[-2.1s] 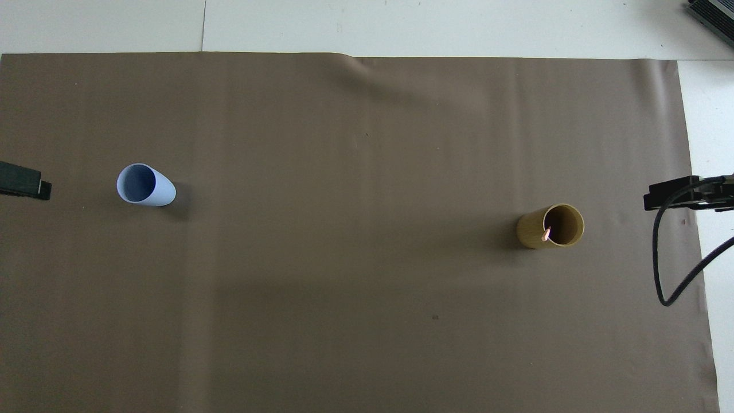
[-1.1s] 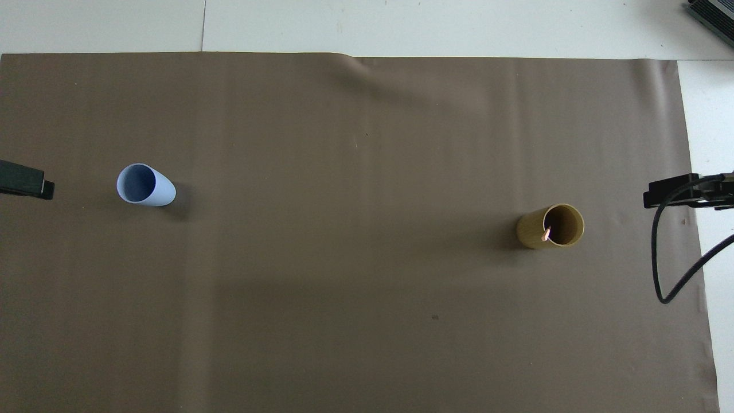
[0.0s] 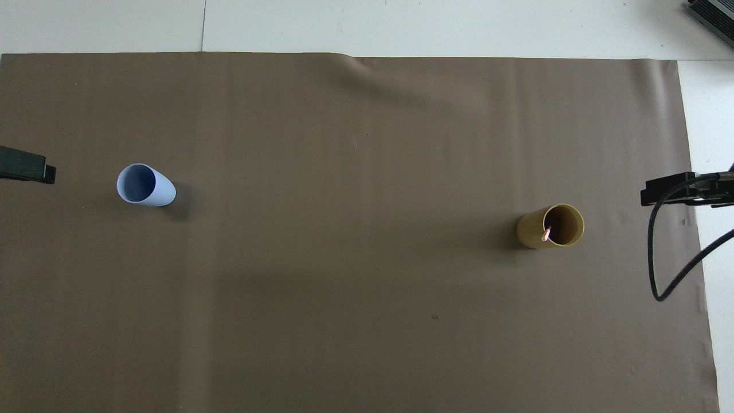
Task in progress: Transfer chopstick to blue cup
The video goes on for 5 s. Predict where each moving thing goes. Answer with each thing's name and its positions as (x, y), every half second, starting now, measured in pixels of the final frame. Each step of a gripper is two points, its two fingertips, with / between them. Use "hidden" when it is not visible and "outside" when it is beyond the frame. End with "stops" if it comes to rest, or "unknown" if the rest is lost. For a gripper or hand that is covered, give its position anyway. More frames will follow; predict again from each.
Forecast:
robot's left gripper: (44, 174)/outside (43, 176)/outside (44, 175)/outside (44, 181)/outside (47, 180)/outside (92, 173)/(37, 171) (116, 170)/(69, 168) (133, 174)/(90, 173) (143, 183)/(104, 183) (142, 190)/(126, 190) (136, 188)/(134, 188)

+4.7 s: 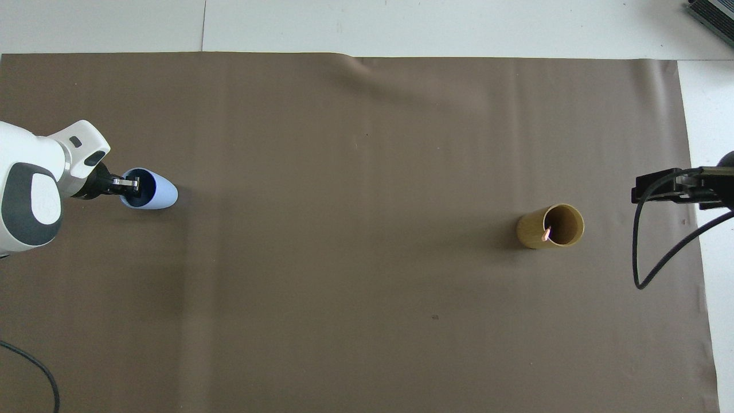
blue cup: (149, 189) (169, 184) (219, 189) (296, 219) (341, 243) (362, 254) stops
robot's left gripper: (136, 190)/(134, 190) (146, 184)/(144, 184) (233, 195)/(231, 194) (319, 235)/(317, 235) (347, 252)/(339, 251) (362, 250)/(322, 248) (336, 236)/(290, 237) (209, 213)/(160, 212) (77, 180)/(14, 178) (55, 178)/outside (42, 183)/outside
robot's right gripper: (700, 201)/(636, 195) (700, 201)/(636, 195) (700, 201)/(636, 195) (700, 201)/(636, 195) (681, 193)/(621, 179) (615, 201)/(567, 176) (582, 223)/(541, 195) (569, 242)/(531, 211) (556, 249)/(532, 229) (548, 243)/(540, 235) (546, 241)/(543, 237)

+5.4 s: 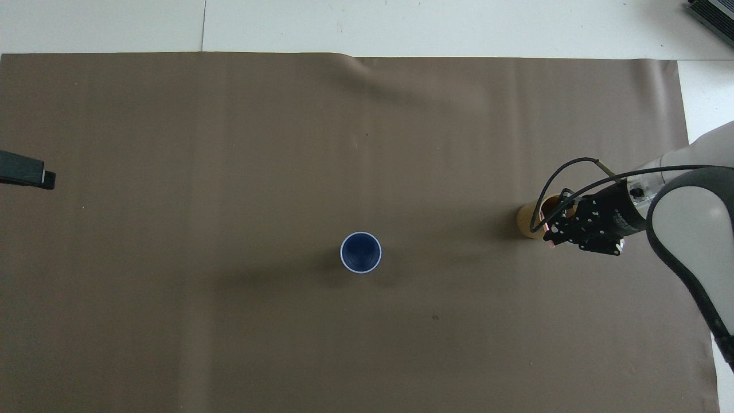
pink chopstick: (546, 226) (563, 219) (567, 222) (567, 235) (501, 237) (425, 230) (360, 259) (354, 278) (354, 271) (344, 264) (341, 262)
robot's right gripper: (550, 239)/(547, 236) (571, 235)/(568, 232) (588, 240)/(584, 236) (591, 260)/(587, 255) (471, 256)/(467, 251) (373, 257)/(370, 252) (337, 268)/(334, 263) (340, 290)/(338, 285) (344, 283)/(341, 278) (358, 281)/(336, 247) (491, 233)/(443, 200)

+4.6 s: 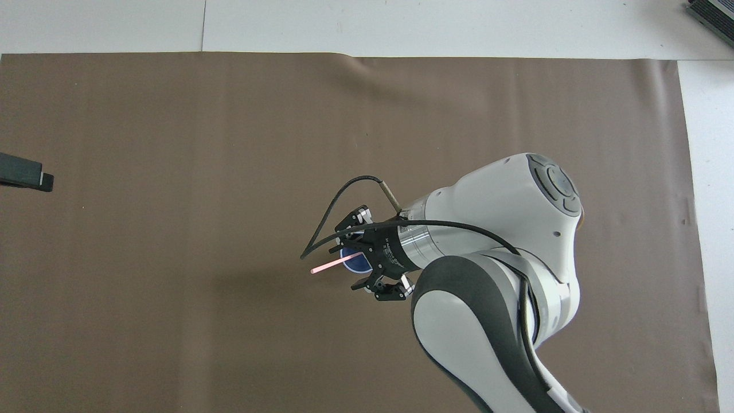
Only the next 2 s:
robot's right gripper: (375, 275)/(346, 234) (524, 221)/(472, 195) (627, 200)/(566, 186) (701, 195)/(636, 178) (701, 197)/(636, 186)

